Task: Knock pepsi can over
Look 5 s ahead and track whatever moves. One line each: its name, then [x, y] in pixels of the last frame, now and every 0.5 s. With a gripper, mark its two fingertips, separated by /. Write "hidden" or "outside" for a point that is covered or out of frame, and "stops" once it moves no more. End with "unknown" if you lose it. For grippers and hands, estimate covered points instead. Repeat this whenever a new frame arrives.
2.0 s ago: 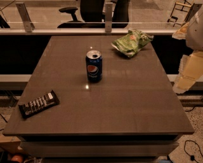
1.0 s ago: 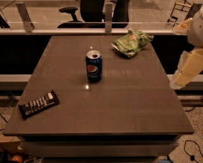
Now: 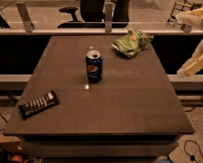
robot gripper with yellow fingers: [180, 74]/[177, 17] [175, 73]/[171, 18] [163, 77]/[160, 24] [154, 81]/[152, 31] [152, 82]/[149, 32] [144, 83]/[142, 36] [134, 84]/[135, 39] [123, 86]/[127, 44] [113, 86]/[120, 47] [106, 85]/[114, 48] [99, 84]/[108, 49]

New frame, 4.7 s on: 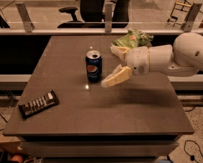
blue Pepsi can: [94, 67] [94, 67] [94, 67] [94, 67] [94, 67] [91, 67] [88, 69] [87, 69] [90, 67] [96, 62] [102, 58]
robot gripper with yellow fingers: [103, 84]/[112, 48] [96, 84]/[107, 49] [91, 83]/[103, 50] [86, 83]/[100, 51] [81, 84]/[96, 52] [79, 81]/[92, 54] [78, 74]/[85, 60] [77, 73]/[84, 59] [80, 70]/[86, 57] [85, 66]/[91, 52] [92, 62]/[97, 47]

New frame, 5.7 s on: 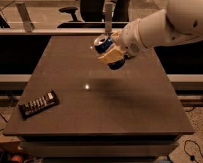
blue Pepsi can: [109, 52] [113, 55] [117, 58] [121, 59] [124, 59] [123, 64] [120, 67] [115, 69] [111, 70] [109, 72] [109, 75]
robot gripper with yellow fingers: [99, 59]/[103, 43] [103, 62]/[106, 46] [107, 66]/[109, 50] [111, 68]/[113, 52] [116, 68]/[118, 53] [116, 73]/[118, 57] [114, 76]/[116, 60] [110, 80]/[112, 63] [107, 81]/[109, 64] [105, 83]/[107, 66] [105, 86]/[107, 69]

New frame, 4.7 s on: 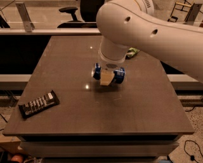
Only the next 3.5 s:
blue Pepsi can: [108, 74] [109, 75] [110, 77] [110, 78] stops
robot gripper with yellow fingers: [104, 84]/[107, 68] [105, 86]/[108, 70] [106, 88]/[108, 71] [106, 89]/[108, 72] [106, 89]/[108, 73] [107, 95]/[109, 69] [108, 101]/[109, 65] [109, 100]/[111, 64]

